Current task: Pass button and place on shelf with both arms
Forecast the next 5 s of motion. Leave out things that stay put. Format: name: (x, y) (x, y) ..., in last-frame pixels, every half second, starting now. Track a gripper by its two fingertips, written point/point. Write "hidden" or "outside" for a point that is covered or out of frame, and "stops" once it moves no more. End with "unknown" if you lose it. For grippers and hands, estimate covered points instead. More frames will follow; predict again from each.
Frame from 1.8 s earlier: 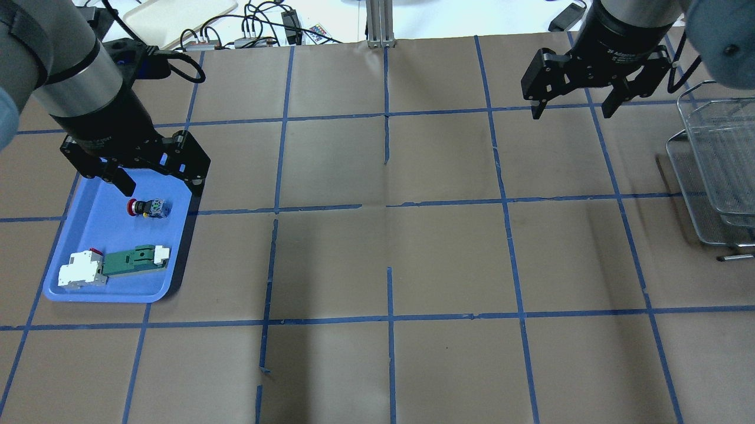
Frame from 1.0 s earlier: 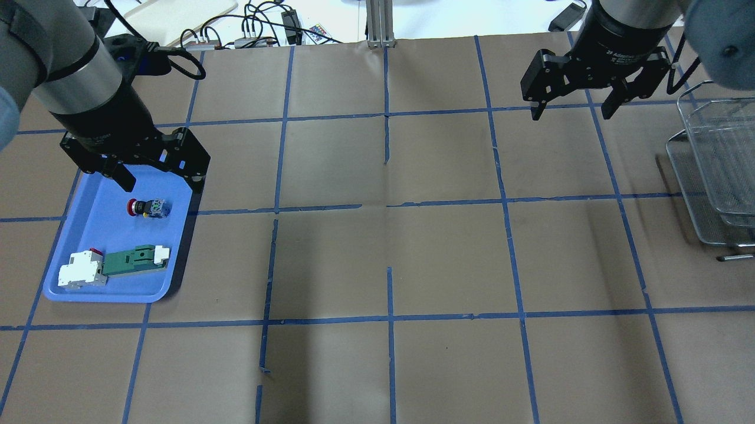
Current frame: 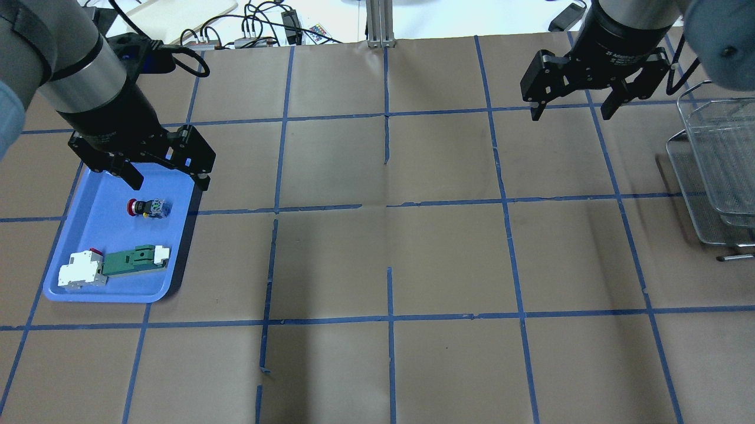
robot's left gripper: (144, 185)/(205, 186) (139, 180)/(199, 179) (79, 170)/(138, 150) (17, 190)/(62, 152) (26, 203)/(54, 161) (72, 200)/(86, 159) (95, 209)/(105, 171) (115, 211)/(122, 174) (124, 217)/(130, 181) (128, 220)/(135, 184) (130, 221)/(136, 185)

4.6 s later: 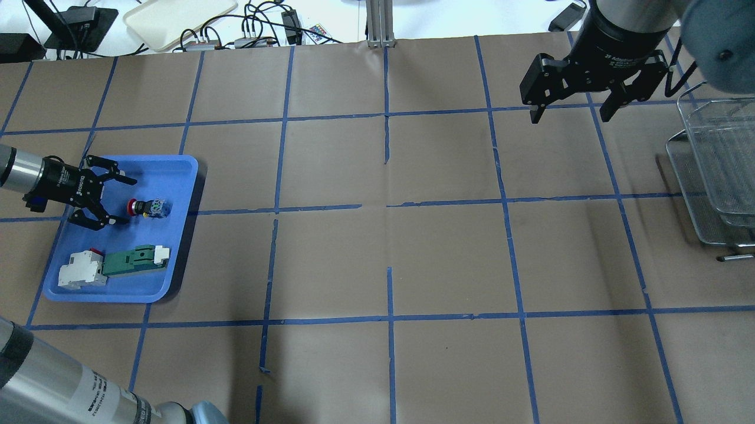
red-capped push button: (147, 208) (147, 208) (147, 208) (149, 208) (148, 207) (146, 185) (218, 148) (317, 138) (402, 134) (436, 143) (463, 152)
robot's left gripper: (128, 220)/(135, 184) (130, 221)/(137, 185) (134, 218)/(140, 183) (142, 213)/(145, 194) (142, 213)/(145, 198) (140, 191)/(144, 175) (204, 156)/(207, 138) (314, 140)/(315, 122) (396, 145)/(392, 127) (428, 156)/(423, 137) (450, 164)/(445, 145)
robot's right gripper: (537, 118)/(601, 116) (537, 118)/(601, 116) (537, 118)/(601, 116) (536, 118)/(601, 116) (536, 118)/(601, 116) (538, 121)/(602, 119) (536, 126)/(596, 120) (530, 134)/(590, 125) (530, 152)/(573, 121) (542, 166)/(552, 119) (526, 161)/(523, 114)

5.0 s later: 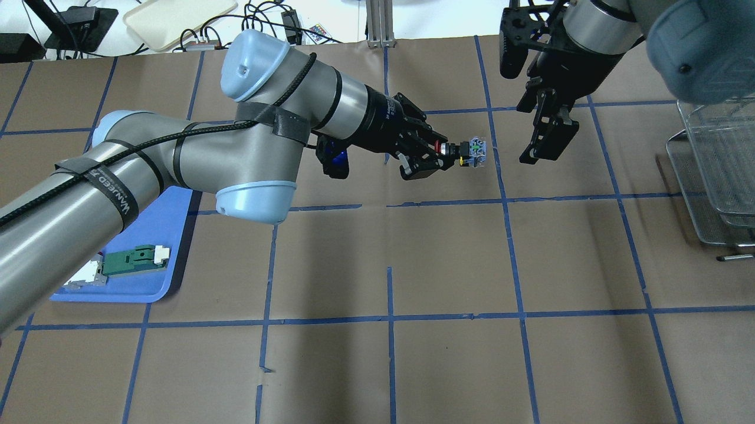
red-capped push button: (462, 152) (472, 152) (482, 151) (481, 148) (479, 144) (478, 143) (502, 138) (625, 121) (714, 128) (749, 145) (749, 147)
robot's left gripper: (450, 164)/(444, 145) (465, 167)/(459, 147) (471, 165)/(464, 145) (471, 165)/(465, 145) (470, 159)/(463, 139) (474, 166)/(458, 122) (440, 149)/(427, 104) (347, 139)/(344, 92) (261, 165)/(280, 119) (193, 181)/(236, 145) (152, 175)/(212, 159)
robot's right gripper: (526, 161)/(524, 113) (508, 176)/(502, 129) (500, 175)/(494, 129) (495, 167)/(492, 138) (494, 161)/(491, 140) (494, 161)/(491, 140) (503, 156)/(501, 135) (624, 130)/(626, 110) outside outside outside

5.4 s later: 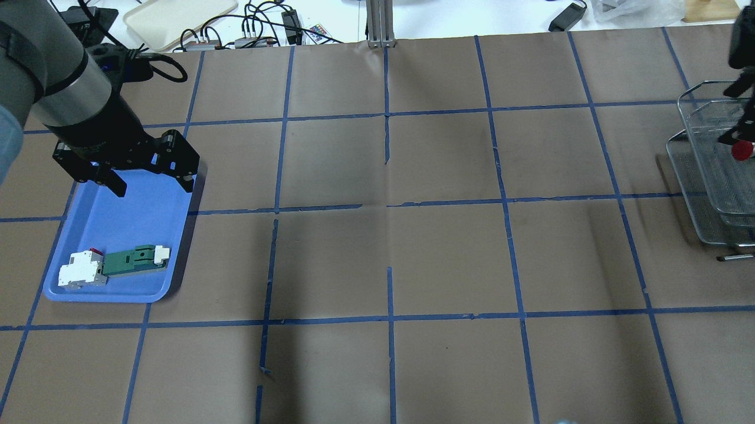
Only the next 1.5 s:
robot's left gripper: (128, 192)/(190, 187) (126, 197)/(188, 197) (142, 196)/(202, 194) (143, 198)/(203, 196)
robot's right gripper: (730, 138)/(735, 94) (570, 124)/(596, 83) (527, 123)/(578, 99) (529, 139)/(589, 128)

